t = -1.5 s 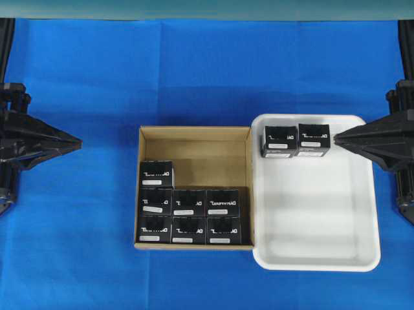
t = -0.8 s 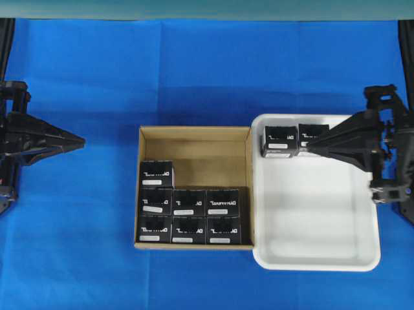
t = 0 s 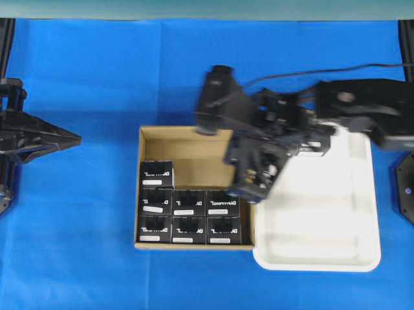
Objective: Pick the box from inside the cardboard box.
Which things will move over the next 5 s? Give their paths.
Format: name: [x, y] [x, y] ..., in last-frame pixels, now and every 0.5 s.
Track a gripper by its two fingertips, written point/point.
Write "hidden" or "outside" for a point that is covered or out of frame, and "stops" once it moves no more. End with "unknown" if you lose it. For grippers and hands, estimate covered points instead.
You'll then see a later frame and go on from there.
small black box with white label: [157, 174] [157, 174] [157, 174] [157, 174] [157, 174] [157, 174] [157, 174] [157, 167] [158, 166] [158, 165] [162, 157]
robot's left gripper: [64, 128]/[64, 129] [61, 127]/[61, 127] [59, 127]/[59, 128] [44, 127]/[44, 127] stops
robot's right gripper: [229, 165]/[229, 163] [187, 166]/[187, 164] [173, 164]/[173, 161] [163, 178]/[163, 154] [156, 192]/[156, 150] [155, 193]/[155, 152] [154, 192]/[154, 152] [152, 183]/[153, 144] [153, 177]/[154, 138] [155, 185]/[154, 146] [153, 179]/[153, 152]

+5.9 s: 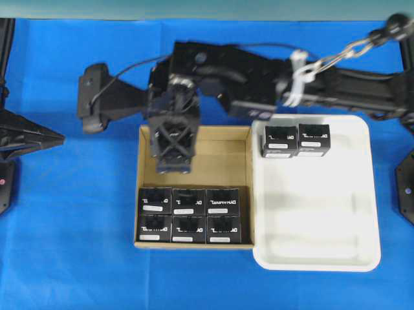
small black box with white label: [170, 141] [212, 153] [255, 165] [288, 176] [282, 178] stops
robot's right gripper: [166, 156]/[165, 127] [215, 149]/[215, 117] [269, 167]/[272, 137] [285, 194]/[285, 166] [280, 196]/[279, 170] [279, 190]/[278, 165] [277, 190]/[276, 165] [277, 197]/[276, 159] [277, 189]/[276, 147] [285, 173]/[286, 127] [301, 167]/[302, 119]

